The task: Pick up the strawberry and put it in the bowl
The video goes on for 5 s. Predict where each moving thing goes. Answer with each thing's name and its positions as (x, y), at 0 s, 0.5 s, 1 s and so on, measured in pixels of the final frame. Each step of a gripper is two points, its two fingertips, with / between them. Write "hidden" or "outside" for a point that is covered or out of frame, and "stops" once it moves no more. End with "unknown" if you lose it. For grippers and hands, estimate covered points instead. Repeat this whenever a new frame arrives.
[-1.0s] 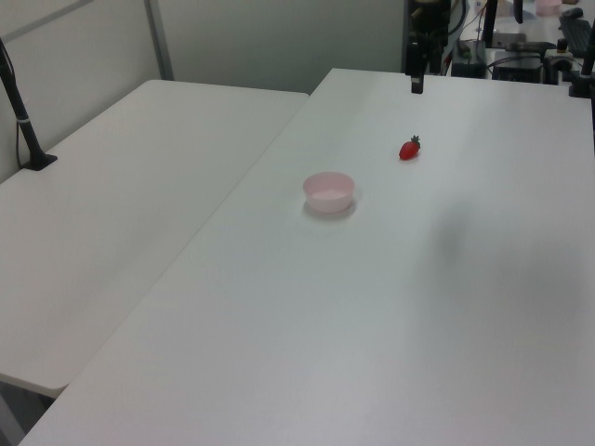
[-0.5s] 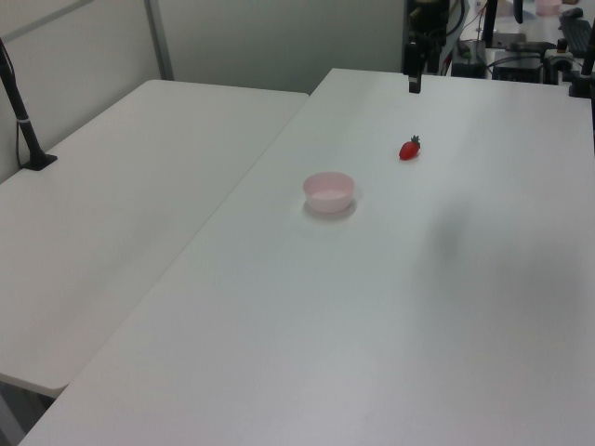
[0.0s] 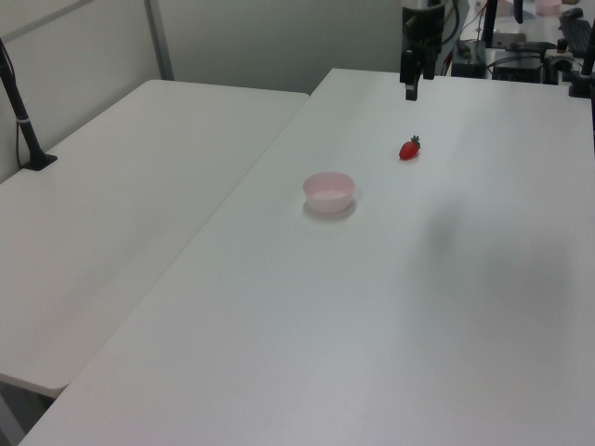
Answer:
red strawberry: (410, 150) (410, 150) (410, 150) (410, 150) (409, 149) (406, 147) (392, 141) (362, 147) (341, 164) (335, 183) (331, 192)
gripper: (428, 79)/(412, 98) (422, 90)/(411, 108) (413, 115)/(413, 134) (409, 131)/(422, 149) (405, 143)/(419, 157) (407, 144)/(415, 153) (395, 136)/(400, 146) (368, 141)/(366, 151) (343, 157)/(337, 167) (340, 176)/(335, 186) (338, 172)/(329, 187)

